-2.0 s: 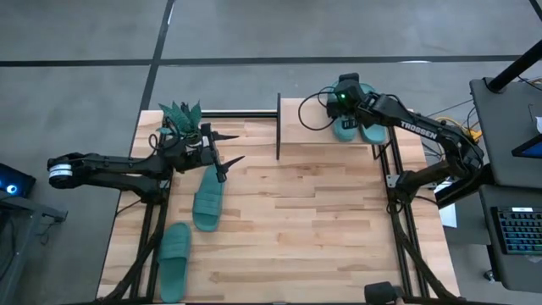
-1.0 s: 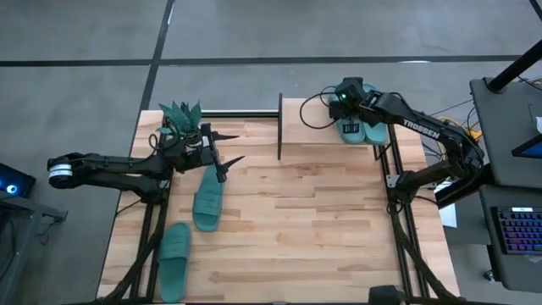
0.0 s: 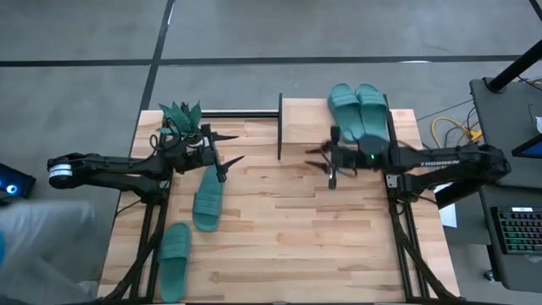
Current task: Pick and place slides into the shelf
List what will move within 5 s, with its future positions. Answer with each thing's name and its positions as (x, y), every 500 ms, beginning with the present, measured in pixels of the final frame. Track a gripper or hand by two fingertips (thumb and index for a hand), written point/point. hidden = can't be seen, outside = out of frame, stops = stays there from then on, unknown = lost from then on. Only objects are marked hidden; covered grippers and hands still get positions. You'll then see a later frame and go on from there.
teal slide sandal: (208, 198) (208, 198) (208, 198) (208, 198) (208, 196) (208, 193) (216, 185) (230, 173) (242, 167) stops
robot's left gripper: (239, 138)/(244, 155) (243, 143)/(246, 160) (232, 166)/(232, 181) (215, 191)/(215, 203) (210, 199)/(210, 210) (209, 205)/(209, 205) (215, 191)/(215, 191) (227, 180)/(227, 180) (241, 181)/(241, 181) stops
robot's right gripper: (304, 160)/(305, 152) (301, 178)/(302, 171) (300, 178)/(300, 171) (300, 178)/(300, 171) (300, 178)/(300, 171) (300, 178)/(300, 171) (300, 180)/(300, 173) (303, 199)/(302, 193) (285, 195)/(283, 189) (263, 196)/(259, 193) (261, 199)/(258, 197)

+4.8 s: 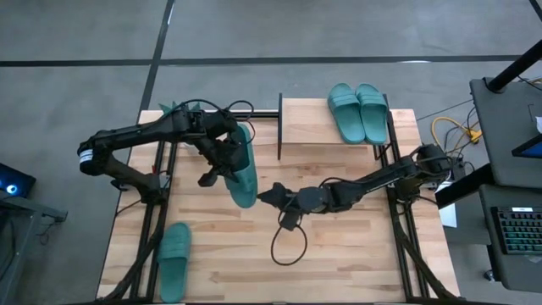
teal slide sandal: (241, 167) (247, 168) (252, 167) (255, 163) (257, 158) (274, 144) (296, 139) (299, 136) (296, 133) stops
robot's left gripper: (237, 180)/(237, 180) (241, 182)/(241, 182) (250, 183)/(250, 183) (252, 180)/(252, 180) (254, 166)/(246, 178) (227, 137)/(221, 157) (226, 140)/(221, 160) (231, 140)/(226, 160) (231, 140)/(226, 160) (232, 141)/(227, 161) (233, 144)/(228, 163)
robot's right gripper: (261, 199)/(257, 196) (261, 201)/(257, 199) (261, 201)/(257, 199) (261, 197)/(260, 196) (263, 190)/(262, 189) (273, 170)/(273, 169) (304, 167)/(304, 165) (304, 158)/(304, 156) (300, 152)/(300, 151) stops

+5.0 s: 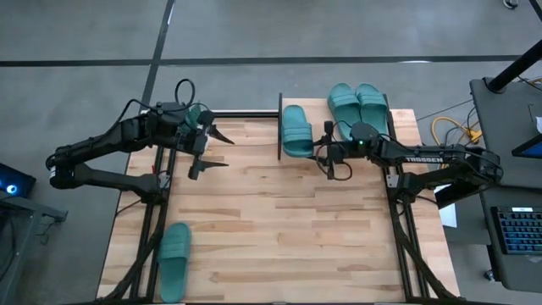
teal slide sandal: (296, 132) (297, 132) (296, 136) (284, 153) (248, 157) (253, 158) stops
robot's left gripper: (233, 144)/(228, 163) (233, 144)/(228, 163) (233, 143)/(228, 162) (233, 143)/(228, 162) (233, 143)/(228, 163) (233, 143)/(228, 163) (244, 143)/(241, 161) (245, 132)/(249, 145) (239, 134)/(245, 142) (245, 152)/(250, 158) (253, 158)/(256, 162)
robot's right gripper: (302, 154)/(302, 147) (302, 157)/(302, 144) (302, 160)/(301, 147) (301, 159)/(300, 145) (301, 159)/(300, 145) (301, 160)/(300, 146) (301, 161)/(300, 147) (302, 165)/(301, 152) stops

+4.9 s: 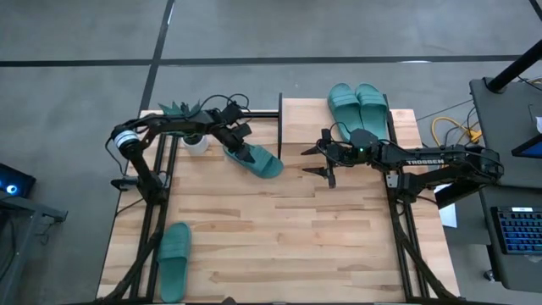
teal slide sandal: (253, 158) (254, 159) (254, 159) (255, 159) (254, 156) (252, 153) (252, 152) (253, 151) (254, 147) (259, 133) (280, 118)
robot's left gripper: (249, 157)/(253, 162) (253, 158)/(257, 164) (253, 155)/(257, 160) (257, 161)/(258, 163) (252, 162)/(252, 162) (247, 154)/(247, 154) (247, 154)/(247, 154) (247, 155)/(247, 155) (250, 150)/(250, 150) (249, 130)/(247, 138) (217, 111)/(217, 125)
robot's right gripper: (302, 169)/(301, 155) (302, 169)/(301, 155) (302, 169)/(301, 155) (302, 169)/(301, 155) (302, 185)/(299, 170) (290, 196)/(288, 188) (271, 173)/(268, 168) (267, 167)/(265, 163) (269, 164)/(268, 163) (271, 156)/(271, 156) (290, 140)/(291, 140)

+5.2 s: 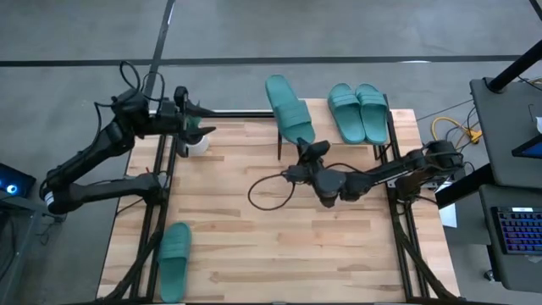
teal slide sandal: (290, 111) (300, 110) (305, 115) (303, 120) (300, 122) (299, 124) (299, 125) stops
robot's left gripper: (215, 114)/(215, 127) (222, 114)/(222, 127) (223, 113)/(223, 126) (228, 114)/(228, 126) (228, 114)/(229, 126) (229, 115)/(229, 127) (229, 115)/(229, 127) (229, 115)/(229, 127) (229, 116)/(229, 128) (226, 122)/(226, 133) (225, 125)/(225, 136)
robot's right gripper: (297, 139)/(298, 138) (306, 132)/(306, 132) (307, 140)/(307, 139) (305, 147)/(306, 146) (302, 148)/(302, 147) (303, 147)/(305, 145) (296, 150)/(299, 146) (292, 153)/(298, 146) (292, 156)/(298, 149) (285, 178)/(285, 166) (299, 156)/(299, 145)

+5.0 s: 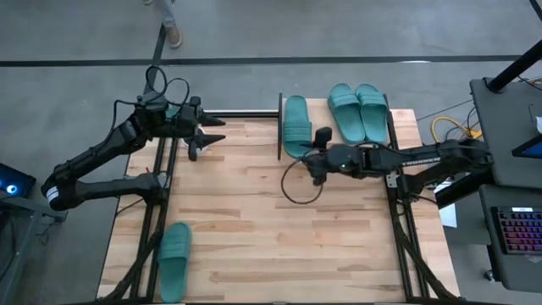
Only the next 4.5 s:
pink slide sandal: hidden hidden (129, 9) (107, 50) (68, 88) (29, 107) (28, 114) (28, 121) (8, 119) hidden
human hand: outside outside (136, 3)/(132, 10) (115, 41)/(111, 52) (76, 76)/(74, 88) (35, 92)/(37, 102) (34, 100)/(37, 109) (33, 108)/(37, 117) outside outside
robot's right gripper: (299, 156)/(299, 145) (303, 145)/(304, 135) (305, 138)/(306, 131) (301, 135)/(302, 135) (299, 132)/(299, 132) (304, 127)/(304, 127) (306, 129)/(306, 129) (306, 131)/(306, 131) (303, 136)/(305, 133) (302, 140)/(307, 131)

